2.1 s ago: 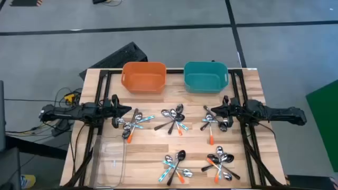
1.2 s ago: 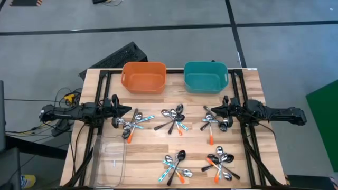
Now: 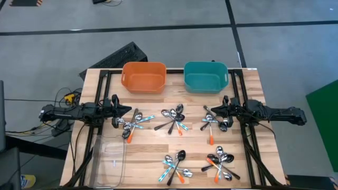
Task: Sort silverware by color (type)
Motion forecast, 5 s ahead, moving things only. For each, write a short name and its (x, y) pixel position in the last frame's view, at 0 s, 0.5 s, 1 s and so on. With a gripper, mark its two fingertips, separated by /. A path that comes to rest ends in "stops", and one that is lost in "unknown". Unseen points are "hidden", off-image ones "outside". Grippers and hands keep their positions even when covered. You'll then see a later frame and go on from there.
dark gray metal spoon: (217, 120) (217, 120) (217, 120) (217, 120) (217, 120) (217, 120) (217, 120) (217, 120) (216, 120) (215, 119) (208, 113)
robot's left gripper: (132, 108)/(132, 108) (126, 94)/(126, 94) (124, 92)/(124, 92) (127, 95)/(127, 95) (131, 103)/(131, 103) (131, 100)/(131, 103) (139, 102)/(140, 107) (142, 105)/(144, 109) (142, 106)/(144, 110) (142, 106)/(144, 110) (146, 105)/(147, 109)
robot's right gripper: (211, 110)/(211, 110) (211, 110)/(211, 110) (211, 110)/(211, 110) (211, 106)/(211, 105) (209, 105)/(209, 105) (206, 107)/(207, 107) (208, 110)/(210, 109) (205, 111)/(210, 108) (206, 111)/(209, 109) (206, 110)/(208, 109) (203, 104)/(204, 103)

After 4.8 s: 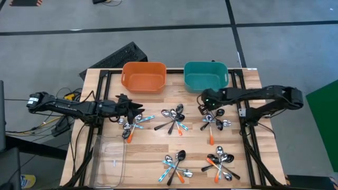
dark gray metal spoon: (214, 117) (200, 108) (190, 102) (185, 100) (184, 100) (182, 100) (181, 98) (180, 96) stops
robot's left gripper: (143, 106)/(145, 109) (154, 104)/(156, 109) (179, 102)/(180, 109) (185, 98)/(186, 104) (186, 102)/(186, 103) (183, 101)/(183, 101) (182, 95)/(182, 95) stops
robot's right gripper: (205, 107)/(207, 106) (194, 97)/(195, 97) (185, 89)/(185, 88) (181, 90)/(181, 89) (181, 89)/(181, 88) (181, 94)/(184, 89) (183, 92)/(184, 90) (179, 93)/(183, 89) (181, 88)/(181, 88) stops

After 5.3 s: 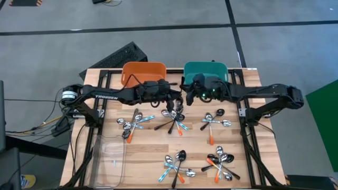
dark gray metal spoon: (181, 93) (205, 78) (208, 83) (206, 87) stops
black spoon: (213, 119) (213, 119) (213, 119) (213, 119) (213, 119) (213, 119) (213, 118) (212, 117) (209, 112) (198, 103) (191, 107)
orange-handled spoon: (211, 129) (211, 129) (211, 129) (211, 129) (211, 129) (211, 129) (210, 129) (210, 131) (210, 133) (205, 135) (204, 135)
robot's left gripper: (180, 94)/(181, 96) (164, 86)/(166, 90) (158, 90)/(161, 94) (156, 94)/(159, 97) (155, 97)/(158, 100) (155, 97)/(158, 100) (155, 96)/(157, 100) (152, 94)/(155, 98) (158, 95)/(160, 98) (162, 96)/(164, 99) (173, 98)/(174, 102)
robot's right gripper: (181, 84)/(181, 84) (202, 70)/(202, 70) (205, 80)/(206, 80) (203, 84)/(208, 80) (201, 102)/(206, 100) (212, 115)/(218, 116) (213, 115)/(219, 117) (213, 116)/(217, 118) (208, 110)/(209, 110) (200, 100)/(200, 100) (180, 108)/(180, 107)

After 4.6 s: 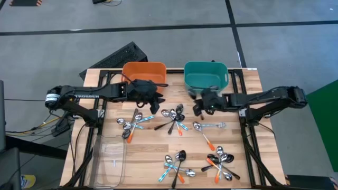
black spoon: (196, 102) (190, 109) (187, 113) (188, 114) (187, 112) (183, 103) (180, 95) (179, 93) (177, 90) (176, 88) (191, 81)
robot's left gripper: (164, 97)/(166, 100) (175, 98)/(176, 103) (178, 97)/(177, 102) (181, 102)/(180, 103) (179, 99)/(179, 99) (167, 83)/(167, 83) (172, 82)/(172, 82) (171, 78)/(171, 78) (169, 76)/(169, 76) (170, 76)/(170, 76) (166, 78)/(167, 79)
robot's right gripper: (193, 102)/(193, 101) (181, 110)/(181, 109) (187, 114)/(187, 114) (187, 114)/(187, 114) (185, 112)/(184, 111) (182, 95)/(183, 93) (180, 94)/(181, 90) (176, 91)/(177, 88) (176, 91)/(177, 88) (173, 89)/(174, 88) (187, 81)/(187, 81)

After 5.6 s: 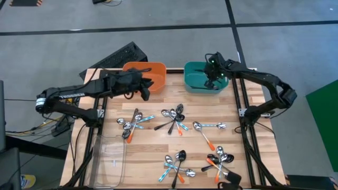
black spoon: (208, 72) (202, 86) (203, 86) (203, 86) (203, 86) (203, 86) (203, 86) (203, 86) (203, 86) hidden hidden
orange-handled spoon: (204, 135) (204, 135) (204, 135) (204, 135) (204, 135) (204, 135) (204, 135) (200, 131) (194, 124) (179, 112) (172, 107)
robot's left gripper: (151, 80)/(153, 82) (152, 87)/(153, 89) (153, 92)/(155, 94) (153, 93)/(155, 95) (153, 92)/(155, 94) (153, 92)/(155, 95) (152, 90)/(154, 93) (150, 92)/(152, 94) (149, 91)/(150, 94) (157, 90)/(158, 96) (164, 93)/(164, 99)
robot's right gripper: (206, 77)/(207, 76) (203, 83)/(208, 79) (203, 109)/(208, 105) (214, 139)/(219, 135) (219, 151)/(224, 148) (216, 154)/(221, 150) (202, 134)/(206, 130) (201, 137)/(205, 133) (195, 127)/(196, 127) (173, 108)/(173, 108) (170, 109)/(170, 109)

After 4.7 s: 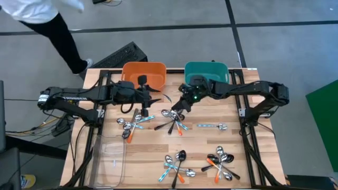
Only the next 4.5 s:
orange-handled spoon: (173, 107) (172, 108) (165, 96) (152, 78) (145, 79) (144, 87) stops
robot's left gripper: (160, 92)/(161, 98) (164, 94)/(165, 99) (158, 89)/(158, 89) (136, 69)/(136, 69) (131, 76)/(132, 76) (135, 77)/(139, 80) (148, 88)/(150, 91) stops
robot's right gripper: (172, 109)/(172, 109) (170, 110)/(170, 109) (171, 102)/(172, 100) (182, 97)/(185, 95) (181, 102)/(184, 99) (192, 112)/(195, 108) (209, 131)/(213, 127) (218, 155)/(222, 152) (218, 165)/(221, 161) (214, 157)/(214, 157)

